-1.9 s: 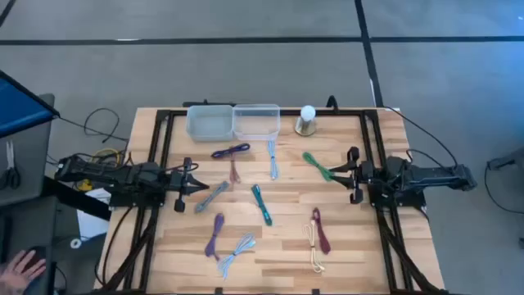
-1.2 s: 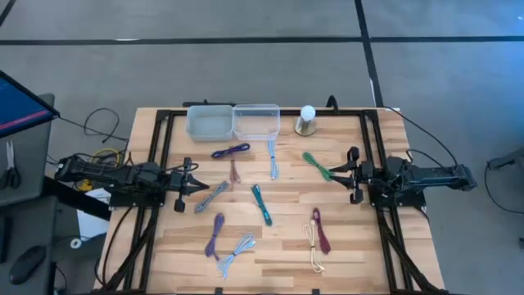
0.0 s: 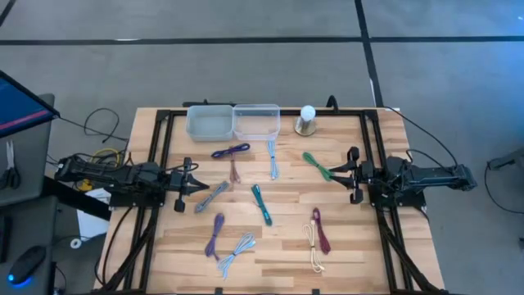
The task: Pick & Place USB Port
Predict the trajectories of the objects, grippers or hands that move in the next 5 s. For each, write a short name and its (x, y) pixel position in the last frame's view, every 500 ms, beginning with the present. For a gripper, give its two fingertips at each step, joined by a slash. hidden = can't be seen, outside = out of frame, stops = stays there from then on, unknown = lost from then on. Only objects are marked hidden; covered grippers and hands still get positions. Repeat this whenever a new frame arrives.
robot's left gripper: (209, 187)/(209, 188) (209, 187)/(209, 188) (209, 188)/(209, 188) (209, 187)/(209, 187) (209, 187)/(209, 187) (209, 187)/(209, 187) (209, 187)/(209, 187) (209, 185)/(209, 185) (209, 174)/(209, 174) (211, 160)/(211, 162) (210, 141)/(210, 141)

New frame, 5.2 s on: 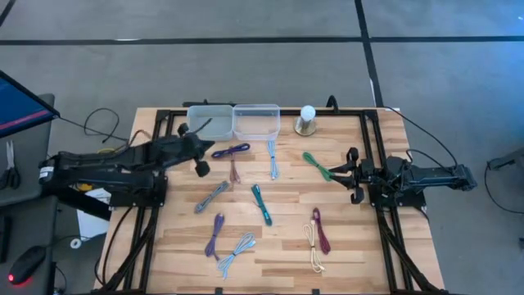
navy blue USB cable: (230, 151) (230, 151) (230, 151) (230, 151) (230, 151) (230, 151) (230, 150) (231, 150) (232, 150) (231, 137) (214, 120)
robot's left gripper: (215, 142)/(215, 142) (222, 139)/(222, 140) (224, 148)/(225, 151) (226, 149)/(228, 154) (227, 147)/(230, 155) (228, 145)/(231, 153) (228, 149)/(231, 157) (230, 148)/(232, 152) (232, 149)/(232, 150) (234, 136)/(234, 136) (212, 120)/(213, 121)

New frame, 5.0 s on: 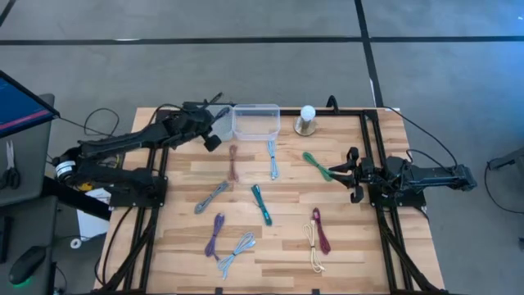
robot's left gripper: (212, 120)/(213, 121) (208, 120)/(209, 120) (214, 123)/(214, 123) (214, 122)/(216, 124) (219, 116)/(221, 119) (222, 115)/(224, 119) (226, 119)/(228, 122) (234, 144)/(235, 148) (230, 157)/(232, 159) (231, 165)/(234, 167) (224, 167)/(230, 171)

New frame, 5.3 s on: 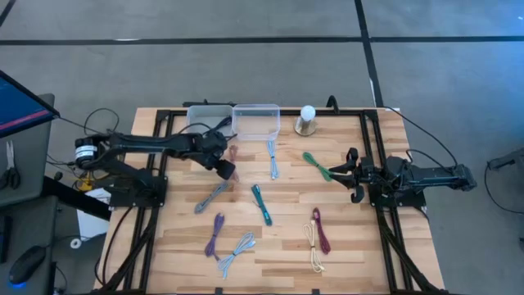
pink USB cable: (233, 164) (233, 164) (234, 164) (237, 163) (239, 162) (241, 164) (244, 164) (250, 159) (249, 141) (249, 123) (250, 116)
robot's left gripper: (222, 167)/(228, 170) (230, 172)/(234, 176) (235, 170)/(240, 174) (235, 170)/(240, 173) (234, 168)/(240, 170) (236, 170)/(239, 172) (240, 169)/(240, 170) (244, 162)/(244, 162) (238, 121)/(238, 121) (239, 117)/(239, 117) (247, 116)/(247, 116)

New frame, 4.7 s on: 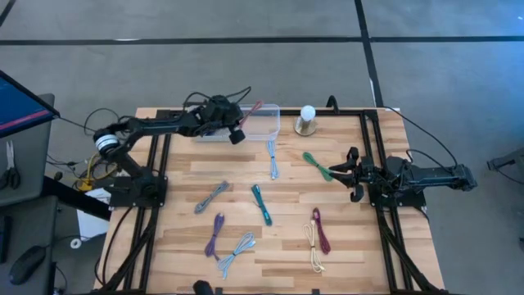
pink USB cable: (249, 116) (251, 116) (254, 117) (256, 126) stops
robot's left gripper: (244, 116)/(244, 117) (247, 118)/(247, 118) (248, 120)/(248, 120) (247, 118)/(248, 120) (247, 110)/(247, 111) (245, 135)/(245, 136) (249, 164)/(249, 165) (214, 157)/(214, 157) (212, 176)/(212, 176) (214, 180)/(216, 182) (212, 181)/(217, 188)

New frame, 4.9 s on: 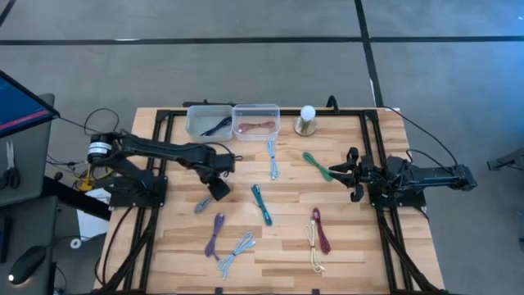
gray USB cable: (211, 197) (211, 197) (211, 197) (211, 197) (211, 195) (217, 171) (214, 147) (209, 123) stops
robot's left gripper: (212, 181)/(216, 187) (213, 186)/(217, 193) (217, 186)/(222, 193) (216, 188)/(218, 192) (219, 189)/(220, 190) (224, 167)/(225, 168) (224, 127)/(224, 128) (217, 105)/(217, 106) (213, 111)/(214, 111) (209, 115)/(209, 115) (216, 120)/(216, 120)

